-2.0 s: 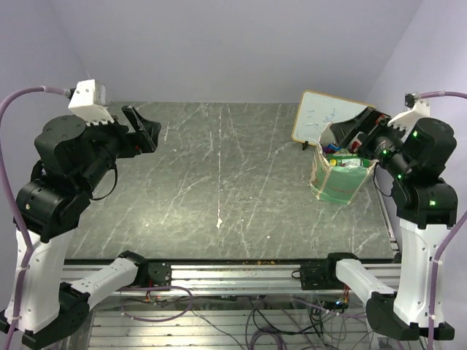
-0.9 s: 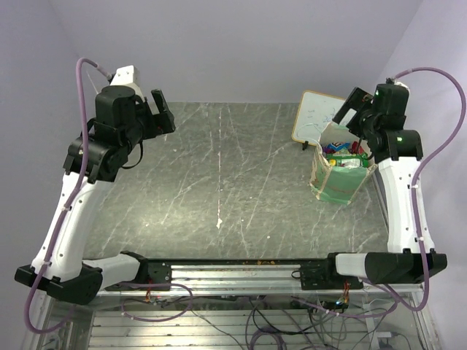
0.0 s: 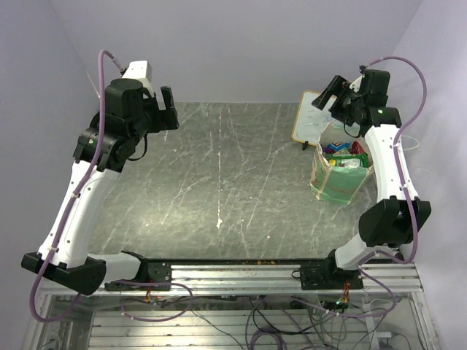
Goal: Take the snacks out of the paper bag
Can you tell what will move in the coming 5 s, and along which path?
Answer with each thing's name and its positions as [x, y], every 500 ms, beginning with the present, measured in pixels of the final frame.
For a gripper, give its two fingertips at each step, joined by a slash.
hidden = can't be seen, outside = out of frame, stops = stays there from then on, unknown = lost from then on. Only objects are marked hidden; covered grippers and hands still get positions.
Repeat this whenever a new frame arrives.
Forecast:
green paper bag: [344, 165] [344, 165] [344, 165] [344, 165] [336, 165] [292, 167] [229, 173] [227, 171] stops
purple snack packet: [343, 149] [343, 149] [343, 149] [342, 150] [338, 150] hidden hidden [234, 156] stops
green snack packet with white label: [347, 162] [347, 162] [347, 162] [346, 162] [335, 162] [286, 163] [226, 169] [224, 168] stops
blue snack packet: [338, 147] [338, 147] [338, 147] hidden hidden hidden hidden [239, 153] stops
red snack packet: [356, 148] hidden hidden hidden hidden hidden hidden [251, 153] stops
robot's left gripper: [146, 115]/[176, 112] [153, 116]/[183, 114] [155, 114]/[185, 113] [160, 111]/[189, 110] [161, 114]/[189, 109] [151, 126]/[177, 117] [136, 145]/[159, 132] [164, 153]/[187, 141] [166, 160]/[182, 147] [173, 157]/[185, 147] [174, 129]/[174, 129]
robot's right gripper: [313, 103]/[332, 114] [287, 125]/[310, 125] [290, 135]/[311, 131] [295, 143]/[308, 139] [282, 148]/[283, 147] [227, 154]/[228, 154] [165, 147]/[168, 147] [224, 121]/[241, 123] [258, 144]/[278, 146] [254, 156]/[267, 160] [255, 155]/[261, 157]

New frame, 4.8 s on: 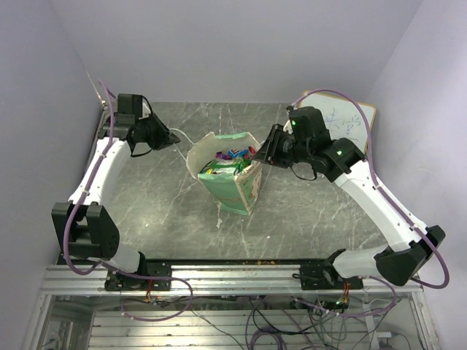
green paper bag: [227, 171] [218, 165] [196, 158] [186, 159] [197, 169] [196, 166] [202, 177] stops
purple snack packet: [234, 156] [226, 152] [203, 146] [191, 145] [207, 156] [207, 153] hidden hidden hidden hidden hidden
green snack packet with white label: [224, 168] [216, 160] [194, 155] [188, 158] [206, 170] [201, 169] [214, 177] [216, 181] [215, 180] hidden hidden
blue snack packet: [239, 153] [232, 151] [209, 146] [198, 147] [207, 153] [209, 154] [216, 161] [218, 165] hidden hidden hidden
red snack packet: [251, 153] [245, 155] [220, 155] [207, 158] [217, 164] [217, 164] [223, 171] [224, 173] hidden hidden hidden
robot's left gripper: [178, 140]/[179, 140] [172, 119]/[172, 119] [153, 89]/[153, 89] [182, 117]/[182, 117] [202, 134]/[202, 134] [200, 138]/[200, 138] [198, 130]/[198, 130] [200, 134]/[200, 134] [198, 135]/[198, 135] [196, 138]/[196, 138] [194, 144]/[194, 144]
robot's right gripper: [254, 157]/[261, 160] [247, 145]/[254, 147] [225, 147]/[226, 147] [229, 182]/[230, 182] [243, 189]/[248, 189] [231, 172]/[243, 163] [242, 190]/[262, 176] [230, 191]/[239, 178] [216, 194]/[222, 181] [200, 200]/[208, 176] [202, 187]/[204, 182]

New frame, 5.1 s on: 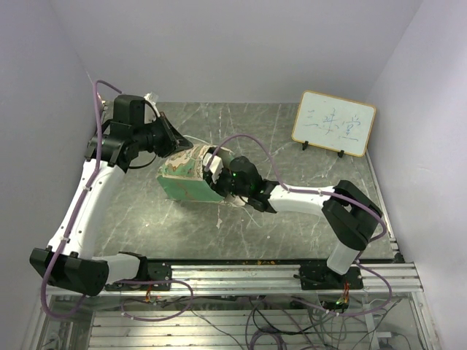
purple snack packet: hidden hidden [217, 180] [222, 175] [219, 164] [244, 168] [269, 171] [295, 175] stops
green snack packet with white label: hidden [216, 168] [218, 166] [221, 167] [221, 177] [219, 175] [216, 172] [213, 170] [221, 175] [227, 178] [225, 178]
blue snack packet: hidden hidden hidden hidden hidden hidden hidden [205, 150] [213, 157] stops
red snack packet: hidden hidden hidden hidden hidden hidden hidden [218, 161] [223, 165] [226, 168] [226, 168]
robot's left gripper: [192, 145]/[192, 145] [190, 147]/[190, 147] [190, 145]/[190, 145] [190, 145]/[190, 145] [184, 137]/[184, 137] [166, 129]/[166, 129] [166, 127]/[166, 127] [170, 126]/[170, 126] [177, 140]/[177, 140] [201, 157]/[201, 157] [198, 161]/[198, 161]
robot's right gripper: [204, 184]/[205, 183] [214, 182]/[214, 181] [224, 180]/[225, 179] [232, 178]/[233, 177] [221, 156]/[222, 155] [249, 138]/[250, 137] [315, 152]/[316, 152] [279, 168]/[286, 164] [251, 172]/[265, 167] [240, 196]/[249, 189] [238, 191]/[246, 191]

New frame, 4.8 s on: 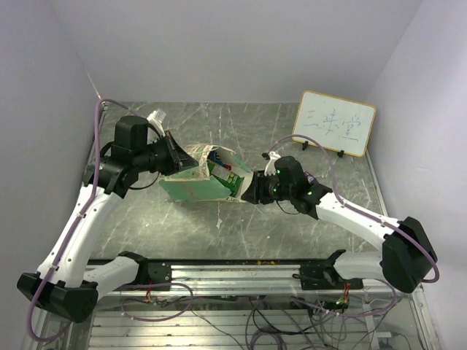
green snack packet with white label: [225, 177] [226, 178] [226, 179] [226, 178] [223, 177] [237, 179] [262, 177] [292, 165] [290, 165] [290, 170] [290, 175]
robot's left gripper: [197, 163]/[197, 163] [200, 155]/[200, 155] [203, 154]/[203, 154] [203, 156]/[203, 156] [203, 157]/[203, 157] [199, 153]/[199, 153] stops
robot's right gripper: [242, 197]/[249, 196] [237, 183]/[246, 185] [230, 183]/[240, 188] [227, 182]/[238, 187] [228, 178]/[230, 179] [240, 179]/[240, 179] [272, 178]/[273, 179] [299, 162]/[300, 162] [302, 156]/[303, 157] [300, 170]/[301, 170] [306, 179]/[307, 180]

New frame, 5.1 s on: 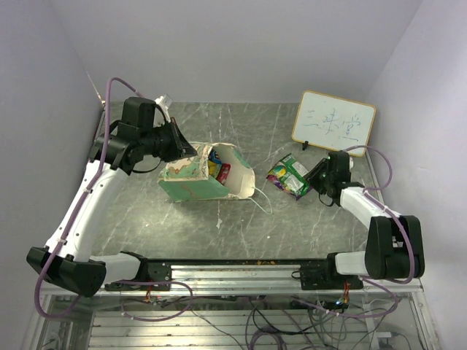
green paper bag: [207, 174] [207, 174] [207, 174] [197, 180] [194, 183] [194, 183] [193, 183] [193, 182] [193, 180] [190, 177] [188, 174]
yellow-green Fox's candy packet: [209, 170] [209, 170] [209, 170] [199, 179] [195, 183] [195, 183] [194, 183] [193, 183] hidden [188, 179] [189, 176]
blue snack packet: [215, 157] [215, 157] [215, 157] [209, 166] [207, 169] [207, 169] [207, 170] hidden hidden hidden hidden
red snack packet: [223, 174] [223, 174] [223, 174] [213, 185] [209, 190] [209, 190] hidden hidden hidden hidden [199, 187]
robot's left gripper: [197, 153]/[197, 153] [200, 159]/[200, 159] [200, 165]/[200, 165] [198, 166]/[198, 166] [197, 164]/[197, 164] [199, 160]/[199, 160] [204, 156]/[204, 156] [205, 158]/[205, 158] [205, 159]/[205, 159] [204, 162]/[204, 162] [198, 162]/[198, 162]
robot's right gripper: [304, 177]/[310, 182] [295, 157]/[310, 164] [240, 159]/[250, 163] [222, 171]/[233, 174] [231, 185]/[242, 176] [205, 195]/[212, 193] [199, 191]/[210, 191] [191, 183]/[210, 185] [189, 178]/[209, 183] [191, 173]/[197, 175] [193, 167]/[194, 168]

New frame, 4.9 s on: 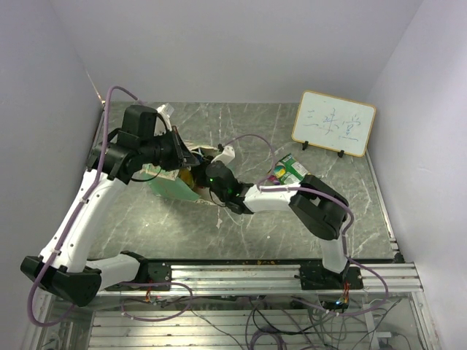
yellow-green Fox's candy packet: [188, 176] [200, 174] [216, 183] [253, 176] [287, 153] [291, 166] [291, 169] [291, 171] stops
robot's left gripper: [199, 162]/[199, 162] [195, 158]/[195, 158] [196, 155]/[196, 155] [196, 154]/[196, 154] [193, 157]/[193, 157] [192, 158]/[192, 158] [196, 154]/[196, 154] [196, 157]/[196, 157] [195, 160]/[195, 160] [195, 164]/[195, 164] [190, 170]/[190, 170]
robot's right gripper: [192, 168]/[193, 168] [209, 169]/[210, 169] [231, 175]/[232, 175] [271, 169]/[273, 168] [305, 146]/[306, 147] [305, 162]/[306, 163] [308, 169]/[308, 170] [309, 177]/[309, 178] [310, 154]/[319, 164] [223, 198]/[232, 184] [203, 188]/[206, 181]

